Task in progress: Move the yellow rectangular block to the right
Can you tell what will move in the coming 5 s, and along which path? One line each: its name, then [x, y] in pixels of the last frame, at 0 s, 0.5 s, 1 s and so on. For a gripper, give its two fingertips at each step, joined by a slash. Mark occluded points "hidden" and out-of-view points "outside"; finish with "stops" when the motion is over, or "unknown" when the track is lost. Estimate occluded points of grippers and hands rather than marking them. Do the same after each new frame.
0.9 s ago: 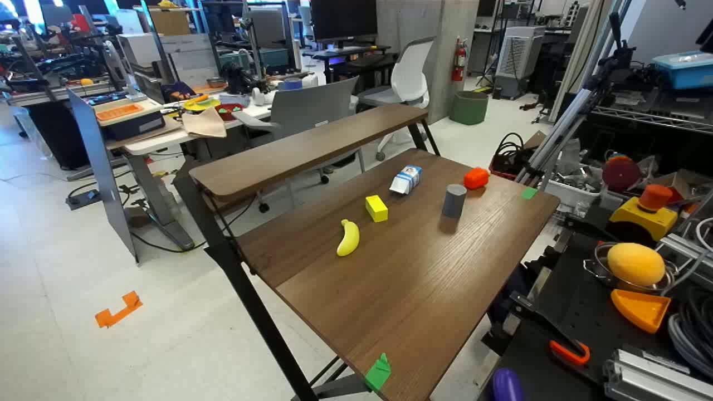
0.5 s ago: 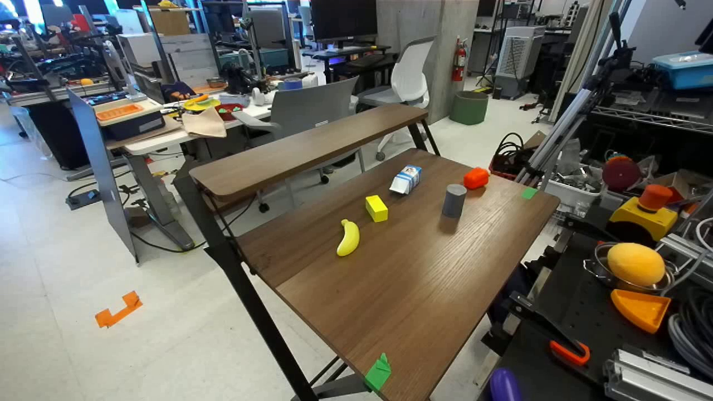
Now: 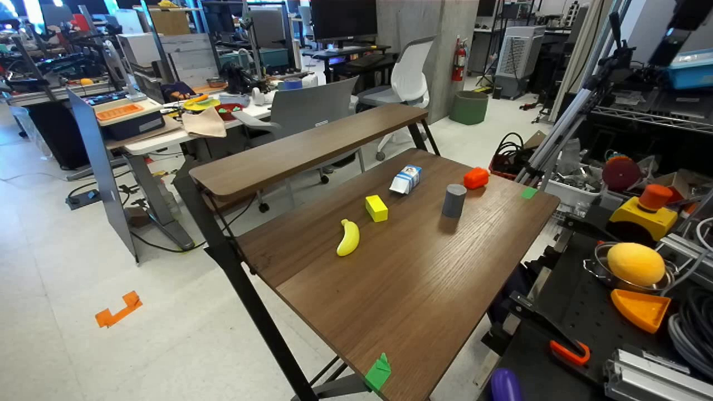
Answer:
yellow rectangular block: [377, 208] [377, 208] [377, 208] [377, 208] [377, 208] [377, 208] [377, 208] [377, 208] [381, 207] [381, 200] [389, 184]
gripper: [658, 62]/[657, 65] [547, 100]/[522, 99] [490, 144]/[457, 143] [453, 178]/[419, 179] [422, 176]/[387, 176] [400, 182]/[365, 182] [391, 203]/[356, 205] [392, 208]/[361, 210] [385, 208]/[372, 210] [382, 203]/[369, 205] [390, 178]/[378, 181]

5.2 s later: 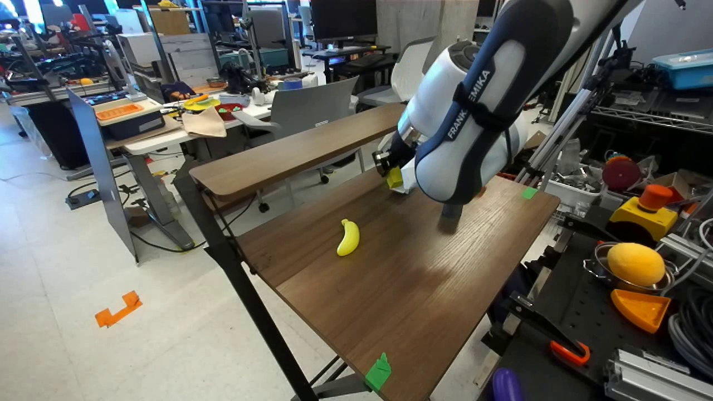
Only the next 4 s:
yellow rectangular block: [393, 176] [402, 186] [406, 193] [402, 194] [406, 189] [419, 184] [425, 189] stops
gripper: [395, 171]/[382, 174] [405, 185]/[392, 188] [407, 185]/[394, 189] [404, 184]/[391, 190] [406, 178]/[394, 185] [423, 170]/[407, 177] [436, 168]/[403, 181] stops

